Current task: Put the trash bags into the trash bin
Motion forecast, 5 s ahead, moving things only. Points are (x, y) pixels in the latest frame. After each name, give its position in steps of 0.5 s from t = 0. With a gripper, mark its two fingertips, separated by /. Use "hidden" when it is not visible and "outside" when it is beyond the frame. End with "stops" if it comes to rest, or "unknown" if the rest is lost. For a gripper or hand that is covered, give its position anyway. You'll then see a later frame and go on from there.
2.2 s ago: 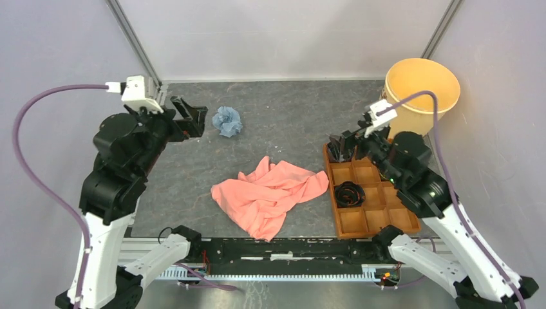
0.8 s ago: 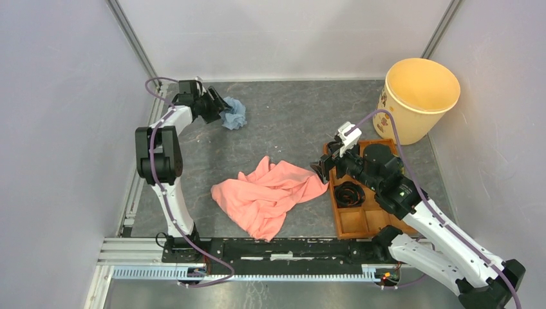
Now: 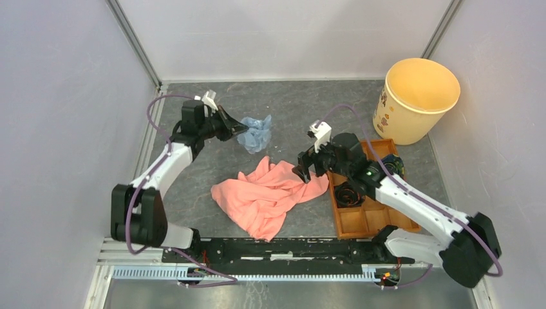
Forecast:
blue plastic trash bag: (255, 134) (264, 153) (265, 154) (268, 131) (268, 125) (264, 140) (271, 140) (279, 150) (289, 150) (285, 147) (280, 144)
robot's left gripper: (248, 128)/(248, 128) (258, 145)/(258, 145) (257, 147)/(260, 144) (230, 139)/(243, 129) (217, 129)/(233, 121) (231, 144)/(243, 137) (239, 146)/(249, 139) (233, 150)/(246, 140) (259, 161)/(276, 156) (264, 167)/(269, 166) (268, 162)/(268, 162)
robot's right gripper: (292, 170)/(309, 155) (271, 163)/(287, 151) (271, 153)/(271, 153) (273, 126)/(273, 126) (275, 109)/(275, 109) (266, 120)/(266, 120) (282, 111)/(282, 111) (256, 141)/(269, 131) (291, 139)/(308, 129) (291, 158)/(307, 153) (293, 154)/(305, 154)

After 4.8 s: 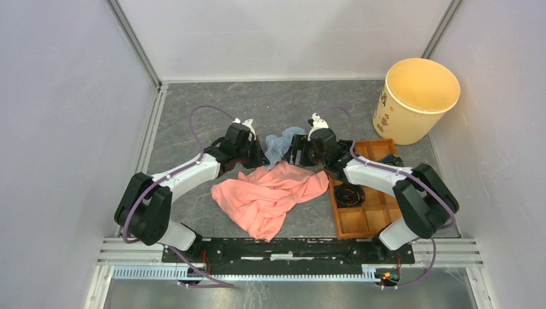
blue plastic trash bag: (282, 146) (270, 140) (250, 139) (254, 142) (268, 136) (273, 144) (270, 150) (265, 152) (264, 151) (263, 145) (255, 131)
robot's left gripper: (269, 162)/(269, 162) (249, 158)/(249, 158) (249, 159)/(249, 159) (252, 165)/(252, 165) (221, 157)/(221, 157) (229, 155)/(229, 155) (215, 157)/(229, 147) (249, 149)/(266, 146) (262, 149)/(275, 145) (264, 140)/(264, 140) (243, 110)/(243, 110)
robot's right gripper: (285, 156)/(303, 156) (309, 148)/(309, 148) (263, 150)/(277, 141) (263, 140)/(268, 139) (300, 127)/(300, 127) (305, 142)/(305, 142) (302, 140)/(302, 140) (296, 144)/(296, 144) (292, 145)/(292, 145) (293, 143)/(293, 143) (298, 125)/(303, 121)

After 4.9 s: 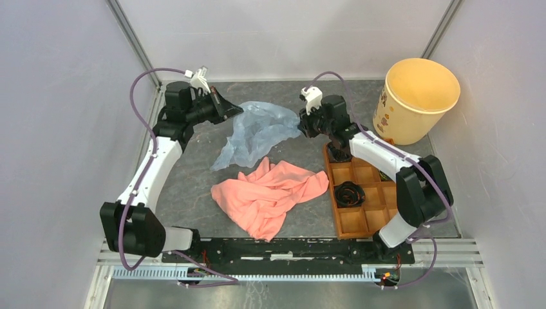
blue plastic trash bag: (256, 131) (251, 137) (247, 143) (250, 143) (253, 140) (254, 143) (257, 143) (260, 142) (256, 140) stops
robot's left gripper: (242, 109)/(242, 109) (248, 120)/(248, 120) (248, 124)/(248, 124) (247, 121)/(247, 121) (234, 123)/(234, 123) (237, 129)/(255, 129) (264, 154)/(280, 153) (278, 146)/(280, 146) (275, 139)/(275, 139) (272, 142)/(272, 142) (272, 141)/(276, 139)
robot's right gripper: (299, 127)/(303, 124) (299, 138)/(316, 125) (273, 140)/(287, 125) (279, 137)/(284, 134) (285, 132)/(285, 132) (281, 134)/(281, 134) (280, 133)/(280, 133) (279, 134)/(279, 134) (288, 131)/(301, 123) (290, 148)/(299, 144) (288, 134)/(288, 134)

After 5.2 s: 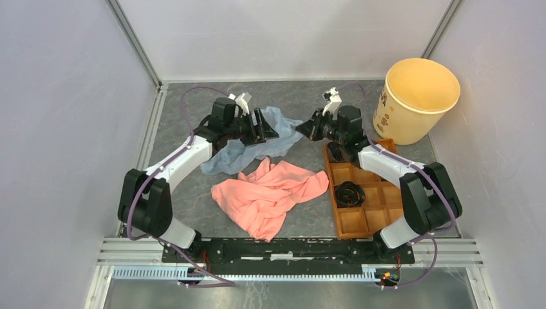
blue plastic trash bag: (254, 140) (262, 137) (264, 137) (265, 134) (269, 125) (266, 105) (262, 74) (262, 43) (251, 81) (253, 72) (270, 107)
robot's left gripper: (266, 139)/(277, 135) (217, 142)/(232, 136) (221, 165)/(229, 163) (226, 163)/(232, 161) (228, 142)/(228, 142) (225, 60)/(225, 60) (232, 143)/(232, 143) (213, 85)/(213, 85) (230, 89)/(230, 89) (235, 153)/(235, 153) (223, 100)/(223, 100)
robot's right gripper: (296, 128)/(296, 128) (305, 129)/(305, 129) (307, 127)/(307, 127) (306, 128)/(306, 128) (309, 123)/(309, 123) (312, 49)/(312, 49) (307, 136)/(307, 136) (324, 69)/(324, 69) (294, 87)/(294, 87) (299, 140)/(299, 140) (323, 86)/(323, 86)

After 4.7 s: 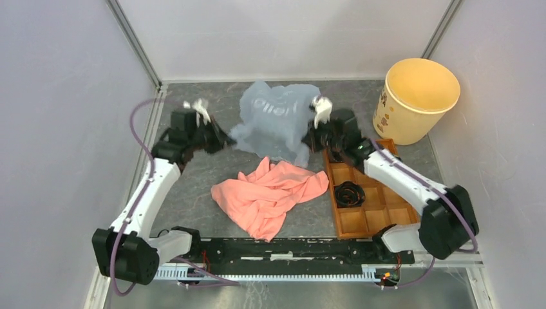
blue plastic trash bag: (275, 120) (267, 99) (264, 104) (266, 120) (267, 120) (267, 120) (266, 119) (253, 118) stops
robot's left gripper: (236, 141)/(236, 141) (231, 133)/(231, 133) (228, 134)/(228, 134) (225, 148)/(232, 146) (209, 161)/(230, 153) (209, 160)/(232, 156) (218, 141)/(218, 141) (210, 136)/(210, 136) (210, 134)/(210, 134) (213, 136)/(213, 136) (215, 137)/(215, 137)
robot's right gripper: (302, 139)/(302, 139) (305, 119)/(305, 119) (311, 111)/(311, 111) (318, 125)/(318, 125) (315, 121)/(315, 121) (315, 123)/(315, 123) (315, 129)/(315, 129) (310, 132)/(324, 125) (333, 118)/(356, 109) (382, 84)/(407, 79) (384, 85)/(394, 82)

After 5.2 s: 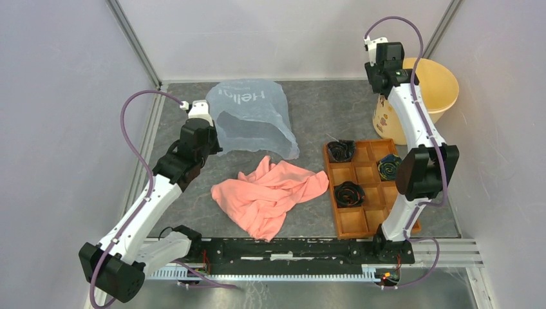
blue plastic trash bag: (250, 118) (249, 118) (231, 123) (216, 129) (201, 139) (190, 152) (184, 158) (195, 144) (208, 127) (220, 110) (245, 77)
yellow trash bin: (415, 100) (384, 90) (317, 104) (298, 115) stops
robot's left gripper: (214, 137)/(214, 137) (208, 136)/(208, 136) (187, 128)/(187, 128) (174, 116)/(174, 116) (170, 106)/(170, 106) (173, 97)/(173, 97) (186, 84)/(186, 84) (196, 81)/(196, 81) (200, 80)/(200, 80) (194, 81)/(194, 81) (206, 87)/(206, 87)
robot's right gripper: (378, 86)/(388, 84) (355, 91)/(355, 91) (289, 110)/(289, 110) (277, 126)/(283, 119) (252, 154)/(265, 133) (203, 136)/(217, 111) (186, 150)/(199, 127) (183, 131)/(208, 115) (191, 120)/(219, 110) (213, 111)/(213, 111) (241, 53)/(241, 53)

